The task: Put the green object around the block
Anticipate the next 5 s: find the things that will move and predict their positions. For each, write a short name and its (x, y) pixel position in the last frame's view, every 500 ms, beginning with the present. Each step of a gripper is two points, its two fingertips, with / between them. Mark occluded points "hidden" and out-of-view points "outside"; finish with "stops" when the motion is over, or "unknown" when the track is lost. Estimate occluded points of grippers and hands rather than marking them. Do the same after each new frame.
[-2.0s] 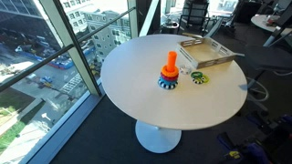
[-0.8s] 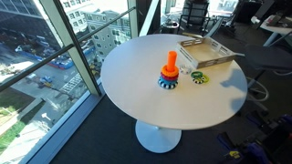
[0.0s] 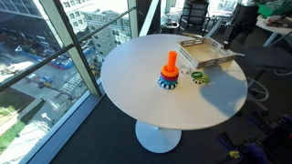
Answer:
dark green ring: (197, 75) (197, 75) (197, 75) (197, 75) (197, 75) (197, 75) (197, 75) (197, 74) (197, 74) (198, 72) (197, 64)
gripper: (241, 44)/(227, 49) (240, 45)/(227, 50) (229, 54)/(216, 59) (217, 60)/(205, 65) (211, 67)/(200, 73) (208, 70)/(197, 75) (205, 71)/(195, 76) (201, 72)/(193, 76) (197, 73)/(195, 74) (197, 72)/(195, 73) (196, 64)/(195, 65)

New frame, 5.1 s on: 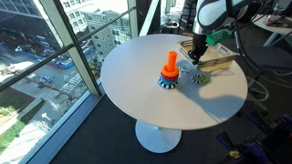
dark green ring: (197, 63) (192, 52) (188, 44) (184, 42) (182, 42) (182, 46) (180, 49) (177, 50) (175, 52) (175, 53) (174, 54)
gripper: (196, 63)/(194, 64) (191, 53)/(189, 54) (187, 44)/(185, 45) (182, 44)/(181, 45) (180, 43)/(179, 44) (181, 47)/(179, 49) (180, 51)/(178, 52) (176, 52)/(175, 53) (175, 54)/(174, 55) (173, 54)/(172, 56) (174, 53)/(171, 57)

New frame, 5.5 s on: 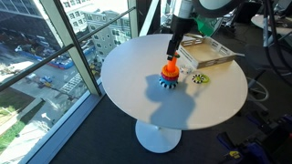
gripper: (176, 50)/(170, 60) (176, 48)/(170, 59) (175, 49)/(168, 60) (173, 52)/(166, 61) (173, 55)/(166, 63) (174, 57)/(167, 65) (175, 58)/(167, 66) (175, 57)/(167, 65) (173, 55)/(166, 64) stops

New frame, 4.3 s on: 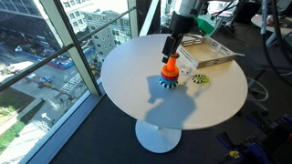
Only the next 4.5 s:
dark green ring: (173, 56) (173, 56) (173, 55) (171, 64) (171, 68) stops

